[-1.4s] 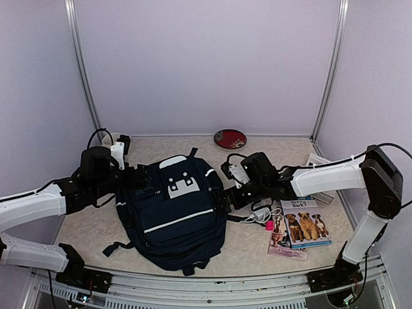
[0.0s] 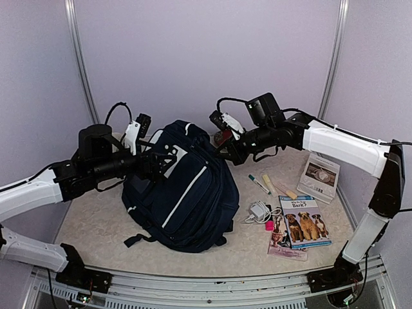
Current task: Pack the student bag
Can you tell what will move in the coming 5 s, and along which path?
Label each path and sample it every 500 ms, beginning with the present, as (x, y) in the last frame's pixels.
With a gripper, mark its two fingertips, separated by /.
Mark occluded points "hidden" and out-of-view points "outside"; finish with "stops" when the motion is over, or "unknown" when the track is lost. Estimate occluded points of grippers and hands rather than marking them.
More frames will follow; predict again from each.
navy blue backpack: (182, 190) (177, 196) (179, 198) (182, 200) (180, 180) (175, 174) (176, 177) (188, 170) (196, 157) (189, 160) (179, 173)
robot's left gripper: (157, 148)/(176, 159) (175, 139)/(184, 170) (191, 143)/(192, 175) (194, 162)/(194, 164) (178, 132)/(180, 134) (175, 129)/(176, 130) (174, 132)/(176, 134) (147, 113)/(149, 115) (145, 119)/(147, 121) (151, 132)/(168, 154) (126, 123)/(143, 159)
robot's right gripper: (214, 155)/(214, 155) (201, 166)/(201, 166) (202, 170)/(202, 170) (209, 171)/(209, 171) (215, 139)/(234, 121) (216, 181)/(224, 174) (232, 139)/(232, 139) (228, 129)/(228, 129) (222, 133)/(222, 133) (228, 136)/(228, 136) (233, 137)/(233, 137)

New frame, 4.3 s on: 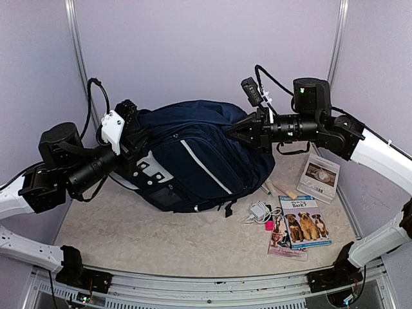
navy blue backpack: (194, 156) (177, 168) (184, 184) (170, 175) (168, 175) (167, 175) (168, 175) (164, 172) (165, 176) (173, 187) (174, 190)
robot's left gripper: (149, 130)/(152, 132) (126, 119)/(146, 153) (155, 144)/(167, 181) (164, 132)/(179, 168) (157, 132)/(173, 160) (161, 147)/(162, 148) (153, 152)/(153, 153) (148, 147)/(148, 148) (147, 146)/(148, 147) (134, 167)/(134, 169) (139, 168)/(139, 170)
robot's right gripper: (225, 132)/(225, 132) (232, 139)/(232, 139) (232, 132)/(232, 132) (213, 116)/(213, 116) (205, 112)/(205, 112) (202, 114)/(202, 114) (256, 127)/(257, 107) (252, 126)/(253, 111) (223, 139)/(230, 115) (272, 133)/(260, 102) (242, 154)/(227, 122)

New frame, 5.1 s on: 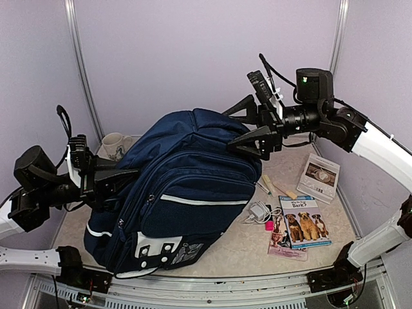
navy blue backpack: (174, 191) (168, 189) (180, 168) (200, 152) (220, 142) (215, 136) (197, 130) (196, 139) (198, 153) stops
robot's left gripper: (137, 167)/(138, 169) (135, 160)/(135, 162) (125, 102)/(148, 109) (124, 98)/(151, 103) (118, 91)/(142, 98) (185, 134)/(207, 164) (188, 135)/(213, 164) (198, 150)/(199, 152) (178, 148)/(181, 151) (179, 144)/(183, 146) (186, 145)/(189, 147)
robot's right gripper: (228, 144)/(222, 117) (219, 128)/(218, 127) (214, 123)/(214, 123) (223, 103)/(224, 103) (251, 88)/(251, 88) (222, 77)/(223, 77) (203, 69)/(203, 69) (199, 75)/(200, 75) (217, 87)/(236, 87) (243, 116)/(261, 108) (217, 150)/(231, 138)

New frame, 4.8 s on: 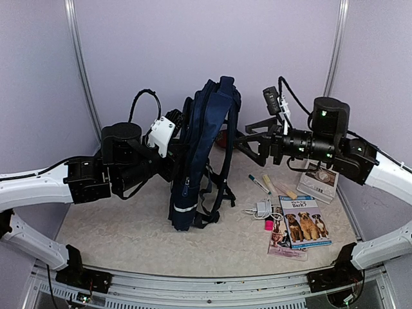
navy blue backpack: (201, 152) (199, 151) (200, 151) (200, 152) (198, 149) (195, 144) (199, 144) (209, 145) (220, 148) (225, 149) (227, 152)
robot's left gripper: (184, 143)/(187, 146) (186, 144)/(189, 147) (186, 143)/(189, 146) (187, 145)/(190, 148) (149, 124)/(174, 146) (152, 173)/(166, 192) (159, 174)/(180, 197) (172, 184)/(173, 186) (174, 170)/(175, 171) (177, 171)/(178, 173) (178, 173)/(180, 175)
robot's right gripper: (233, 142)/(245, 130) (203, 138)/(219, 129) (203, 147)/(213, 132) (204, 130)/(208, 128) (206, 120)/(206, 120) (201, 112)/(201, 112) (200, 112)/(200, 112) (217, 110)/(224, 110) (240, 134)/(250, 118) (199, 178)/(204, 158) (201, 163)/(204, 150)

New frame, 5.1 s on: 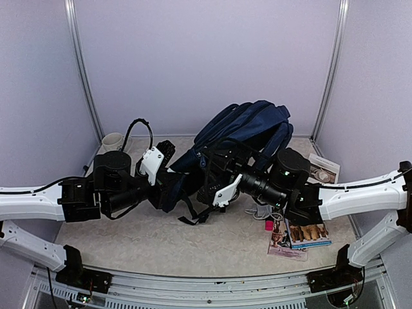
navy blue backpack: (228, 153) (228, 153) (229, 154) (219, 162) (209, 173) (199, 178) (196, 178) (195, 178) (197, 176) (204, 176) (201, 176)
robot's left gripper: (178, 173)/(180, 175) (178, 174)/(180, 175) (178, 173)/(179, 174) (162, 173)/(163, 175) (156, 172)/(172, 202) (180, 126)/(207, 145) (170, 128)/(190, 142) (182, 127)/(203, 141) (189, 136)/(190, 137) (184, 155)/(185, 157) (159, 153)/(161, 156)
robot's right gripper: (200, 163)/(202, 151) (195, 156)/(196, 150) (199, 148)/(199, 148) (256, 93)/(257, 93) (238, 89)/(238, 89) (198, 97)/(198, 97) (195, 97)/(195, 97) (196, 97)/(196, 96) (205, 95)/(205, 95) (241, 95)/(241, 95) (241, 97)/(241, 97)

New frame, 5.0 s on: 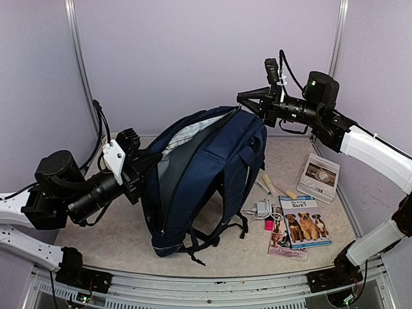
navy blue backpack: (200, 176) (186, 180) (179, 170) (175, 152) (176, 156) (190, 187) (198, 196) (187, 222) (184, 225) stops
robot's left gripper: (156, 151)/(161, 156) (164, 121)/(187, 143) (165, 118)/(182, 134) (164, 99)/(165, 100) (166, 90)/(167, 91) (185, 159)/(186, 160) (175, 174)/(176, 175) (177, 169)/(178, 171) (184, 168)/(185, 169) (178, 171)/(179, 172) (178, 169)/(179, 170)
robot's right gripper: (239, 97)/(239, 96) (207, 89)/(207, 89) (201, 91)/(201, 91) (201, 73)/(201, 73) (208, 72)/(208, 72) (238, 135)/(238, 135) (241, 139)/(241, 139) (245, 135)/(253, 133) (299, 162)/(318, 169) (329, 184)/(338, 195) (327, 175)/(339, 187)

